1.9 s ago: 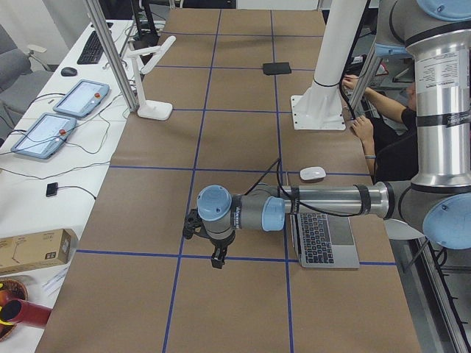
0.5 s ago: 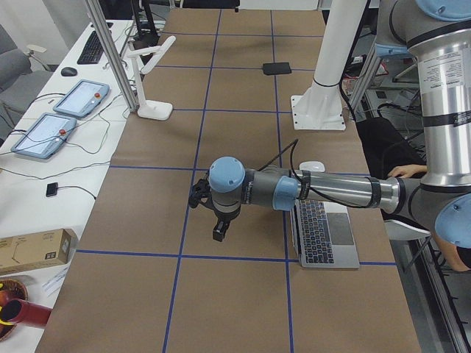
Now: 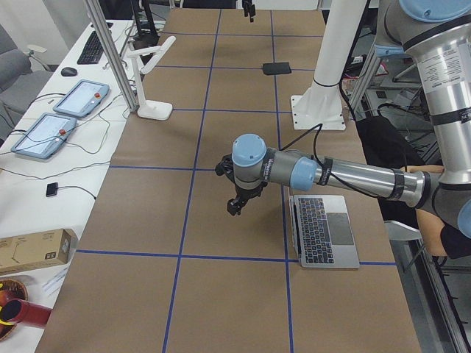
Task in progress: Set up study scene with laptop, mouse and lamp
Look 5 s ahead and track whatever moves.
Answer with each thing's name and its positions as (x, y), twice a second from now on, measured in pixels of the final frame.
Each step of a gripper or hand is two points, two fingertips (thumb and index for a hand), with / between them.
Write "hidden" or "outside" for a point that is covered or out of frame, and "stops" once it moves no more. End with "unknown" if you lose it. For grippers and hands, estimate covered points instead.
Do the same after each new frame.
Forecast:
robot's left gripper: (237, 214)/(256, 197) (253, 200)/(273, 186) (263, 198)/(284, 184) (267, 197)/(288, 184) (269, 197)/(290, 185) (270, 195)/(291, 184) (272, 195)/(293, 187) (279, 198)/(298, 192) (283, 199)/(299, 194) (286, 198)/(296, 196) (288, 197)/(293, 196)
robot's right gripper: (252, 21)/(247, 16) (258, 38)/(254, 33) (260, 42)/(256, 37) stops

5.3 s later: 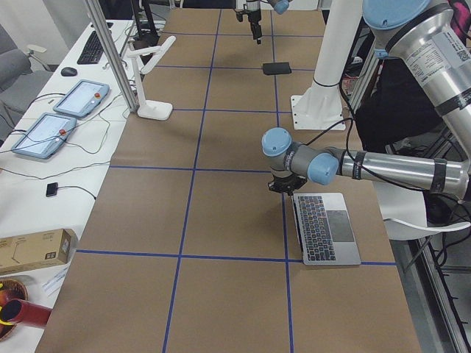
grey laptop: (319, 227) (313, 220) (302, 213) (287, 205) (270, 197) (255, 189) (233, 177) (215, 164) (211, 153) (206, 142) (202, 133)
robot's left gripper: (289, 193)/(290, 193) (286, 186)/(287, 186) (276, 180)/(277, 180) (263, 178)/(264, 178) (247, 164)/(248, 164) (227, 153)/(229, 153) (206, 138)/(207, 138) (189, 120)/(191, 120) (190, 106)/(191, 106) (186, 100)/(187, 100) (184, 99)/(185, 99)

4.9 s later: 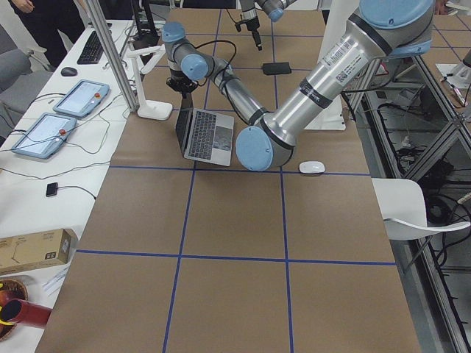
robot's left gripper: (185, 98)/(186, 98) (182, 101)/(183, 101) (181, 102)/(182, 102) (183, 103)/(184, 103) (184, 104)/(185, 104) (183, 104)/(187, 104) (178, 97)/(197, 100) (213, 110)/(233, 104) (233, 139)/(248, 125) (237, 147)/(250, 132) (237, 147)/(251, 131)
robot's right gripper: (261, 50)/(258, 46) (260, 51)/(258, 47) (260, 52)/(258, 48) (260, 52)/(258, 48) (260, 52)/(258, 48) (260, 52)/(258, 48) (260, 52)/(258, 49) (265, 57)/(263, 53) (273, 63)/(269, 58) (278, 65)/(275, 59) (282, 64)/(278, 60)

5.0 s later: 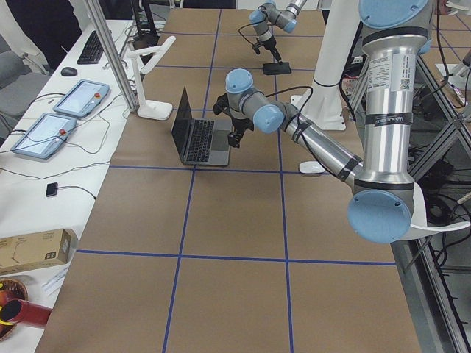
black mouse pad: (277, 68) (277, 68) (277, 68) (267, 64) (255, 59) (243, 55) (227, 55) (211, 55) (201, 55) stops
robot's left gripper: (237, 147)/(251, 131) (237, 147)/(250, 131) (238, 147)/(252, 132) (239, 148)/(253, 133) (247, 148)/(256, 130) (256, 147)/(260, 127) (267, 153)/(267, 134) (284, 157)/(283, 139) (298, 159)/(297, 142) (309, 163)/(307, 147) (310, 171)/(309, 155)
robot's right gripper: (282, 64)/(279, 60) (283, 65)/(280, 61) (283, 64)/(282, 63) (277, 61)/(277, 61) (266, 52)/(266, 52) (249, 48)/(249, 47) (230, 45)/(230, 45) (215, 47)/(215, 47) (206, 50)/(206, 50) (206, 44)/(206, 43) (211, 47)/(210, 47)

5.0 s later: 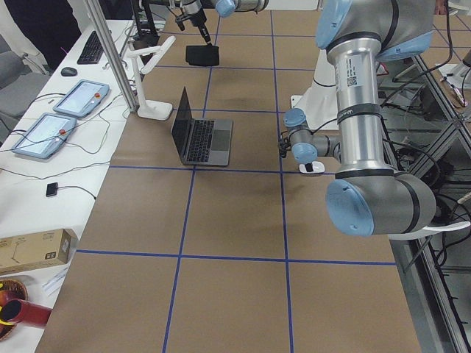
white mouse: (312, 168) (312, 168) (312, 168) (312, 168) (312, 168) (312, 168) (312, 167) (312, 165) (311, 163) (306, 154) hidden
black mouse pad: (202, 56) (207, 70) (212, 85) (214, 91) stops
robot's left gripper: (311, 171)/(309, 155) (312, 171)/(310, 155) (314, 172)/(312, 156) (313, 172)/(311, 157) (313, 174)/(311, 160) (313, 173)/(311, 161) (313, 173)/(311, 161) (312, 173)/(311, 161) (312, 171)/(311, 161) (307, 160)/(306, 149) (288, 144)/(287, 132)
robot's right gripper: (211, 47)/(210, 47) (214, 48)/(213, 46) (217, 48)/(213, 43) (217, 48)/(212, 40) (218, 48)/(212, 40) (218, 47)/(212, 40) (218, 47)/(213, 39) (219, 47)/(213, 39) (219, 47)/(213, 39) (221, 45)/(215, 38) (223, 44)/(217, 36)

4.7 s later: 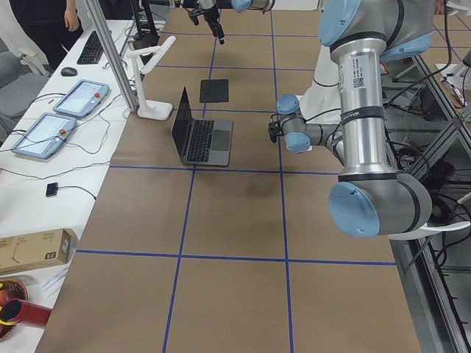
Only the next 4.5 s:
white mouse: (301, 147) hidden hidden hidden hidden (226, 81) (223, 82) (220, 82) (217, 83) (213, 83)
bystander's hand: (66, 26)/(70, 31) outside outside outside outside outside outside outside outside (61, 30)/(57, 35)
robot's left gripper: (300, 152)/(299, 141) (275, 135)/(273, 123) (252, 120)/(251, 108) (243, 108)/(242, 97) (233, 96)/(232, 87) (227, 87)/(226, 78) (224, 86)/(224, 78) (220, 87)/(220, 78) (217, 87)/(217, 79) (214, 88)/(214, 80)
robot's right gripper: (222, 44)/(216, 37) (222, 42)/(216, 34) (220, 40)/(215, 32) (218, 38)/(213, 31) (215, 36)/(211, 28) (213, 32)/(209, 25) (212, 30)/(209, 22) stops

